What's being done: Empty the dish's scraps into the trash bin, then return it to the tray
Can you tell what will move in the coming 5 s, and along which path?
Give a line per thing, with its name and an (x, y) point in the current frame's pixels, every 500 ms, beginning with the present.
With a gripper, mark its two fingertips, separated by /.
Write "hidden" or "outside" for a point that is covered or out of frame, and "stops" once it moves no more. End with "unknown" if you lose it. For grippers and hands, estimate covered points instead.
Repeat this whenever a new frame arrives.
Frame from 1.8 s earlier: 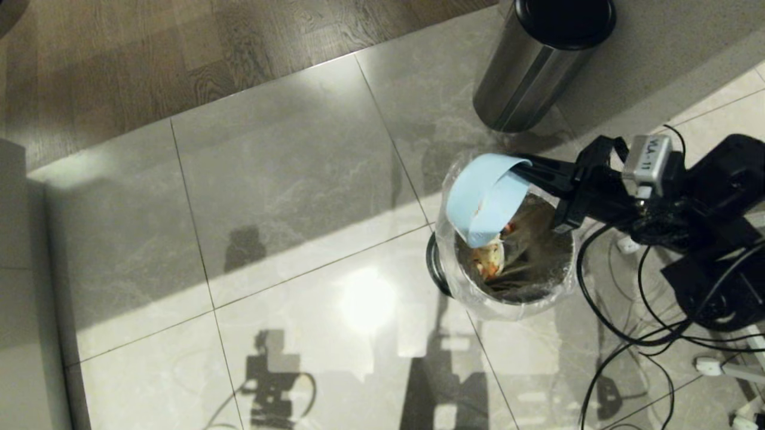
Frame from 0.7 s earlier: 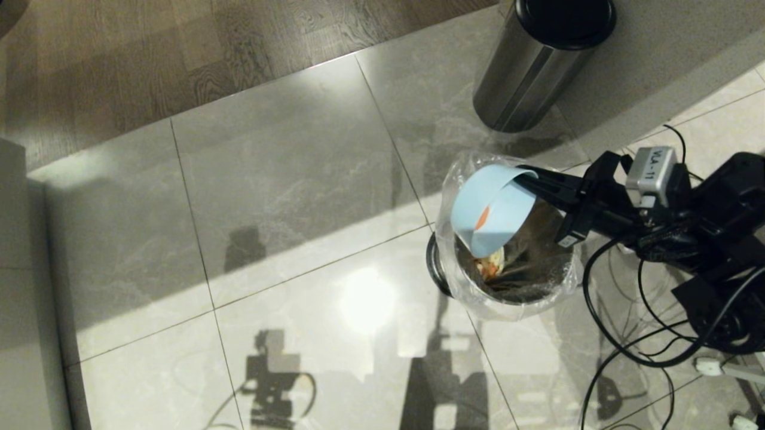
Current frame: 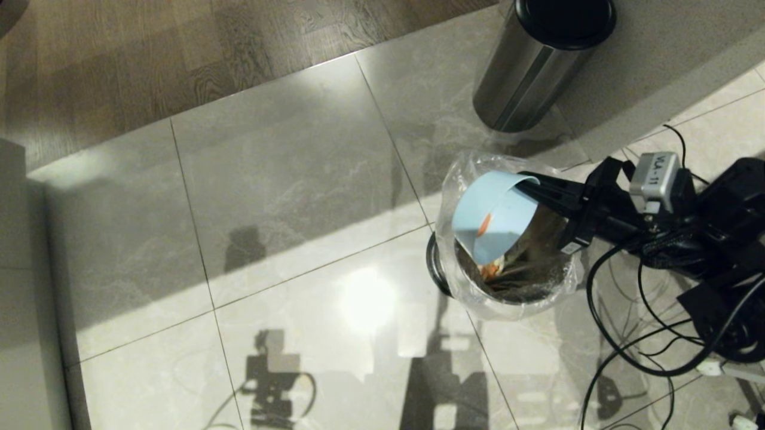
light blue bowl: (495, 216) (493, 219) (493, 220) (497, 212) (510, 184) (519, 161) (569, 118) (613, 54) (622, 40) (598, 117) (581, 212)
orange carrot slice: (484, 225) (483, 227) (483, 228) (486, 220) (500, 191) hidden hidden (587, 182) (506, 266) (479, 294) (479, 294)
robot's right gripper: (520, 185)/(522, 183) (518, 188)/(518, 186) (517, 189)/(518, 187) (517, 191)/(518, 189) (534, 174)/(535, 172) (548, 117)/(549, 115) (610, 60)/(612, 57) outside outside (641, 60)/(643, 58) (606, 196)/(607, 195)

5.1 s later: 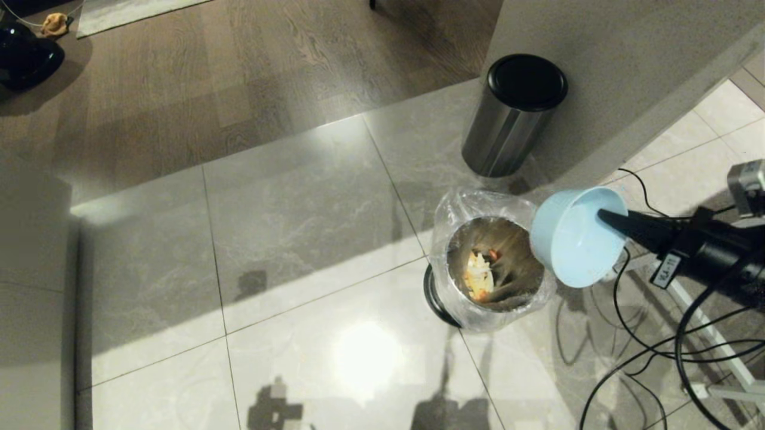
light blue bowl: (578, 237) (599, 288) (623, 339) (625, 356) (631, 373) (637, 384) (638, 386) stops
robot's right gripper: (606, 220)/(607, 219) (627, 276)/(629, 275) (650, 330)/(652, 330) (647, 347)/(649, 347) (654, 370)/(656, 369) (662, 384)/(663, 384) (663, 383)/(665, 383) (661, 385)/(663, 384) stops

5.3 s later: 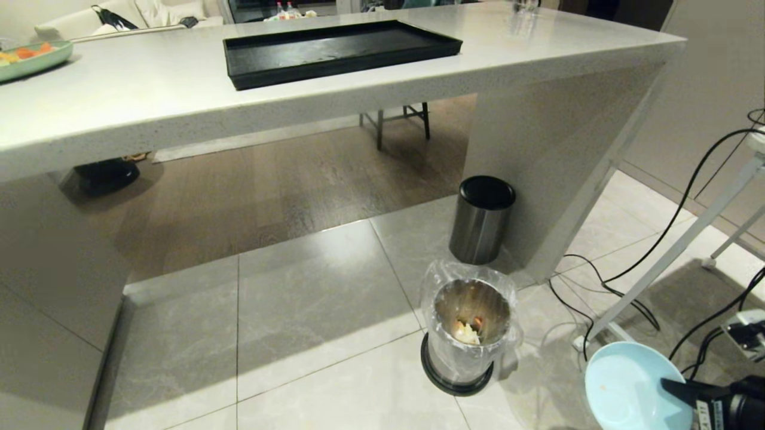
light blue bowl: (639, 392) (639, 394) (639, 391) (649, 410) (672, 429) (710, 429) (743, 429) stops
robot's right gripper: (659, 390)/(661, 389) (659, 394)/(661, 394) (659, 390)/(661, 389) (667, 414)/(669, 413) outside outside outside stops

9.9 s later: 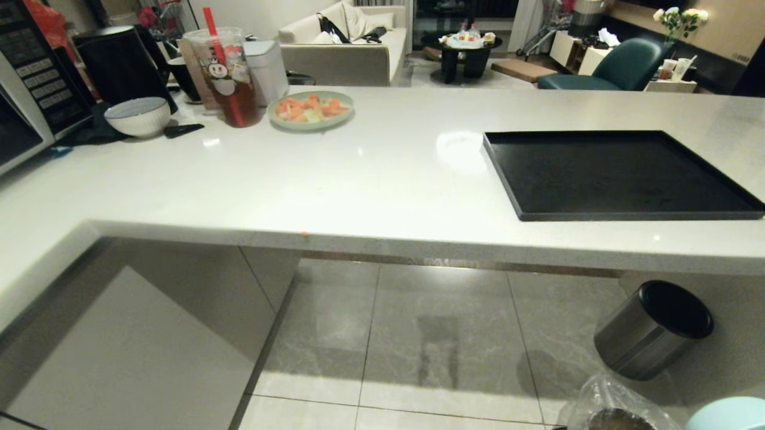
light blue bowl: (742, 429) (742, 429) (742, 429) (742, 429) (742, 429) (743, 429) (746, 429) (736, 358) (681, 257) (591, 224) (568, 235)
robot's right gripper: outside outside outside outside outside outside outside outside (717, 277)/(719, 278) (614, 254)/(615, 256) (578, 258)/(579, 259)

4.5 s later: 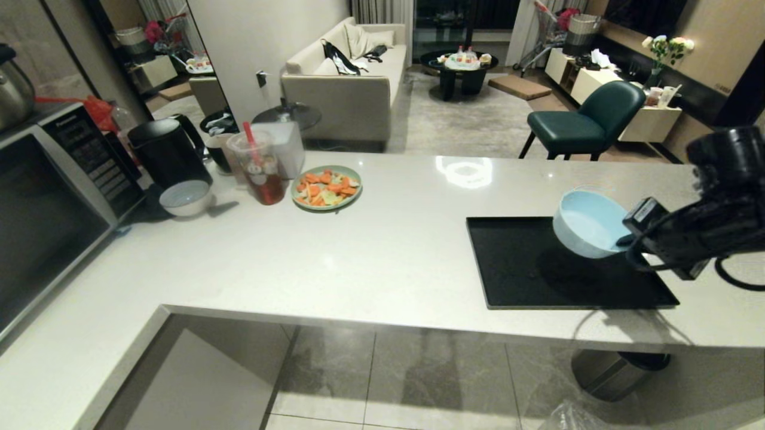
light blue bowl: (593, 223) (569, 234) (551, 245) (549, 252) stops
robot's right gripper: (618, 252)/(620, 253) (579, 257)/(580, 259) (569, 271)/(570, 272) (569, 278)/(570, 279) (560, 264)/(583, 287) (549, 238)/(589, 265) (575, 268)/(633, 265) (610, 287)/(643, 279) (635, 282)/(636, 282) (696, 268)/(698, 269) outside

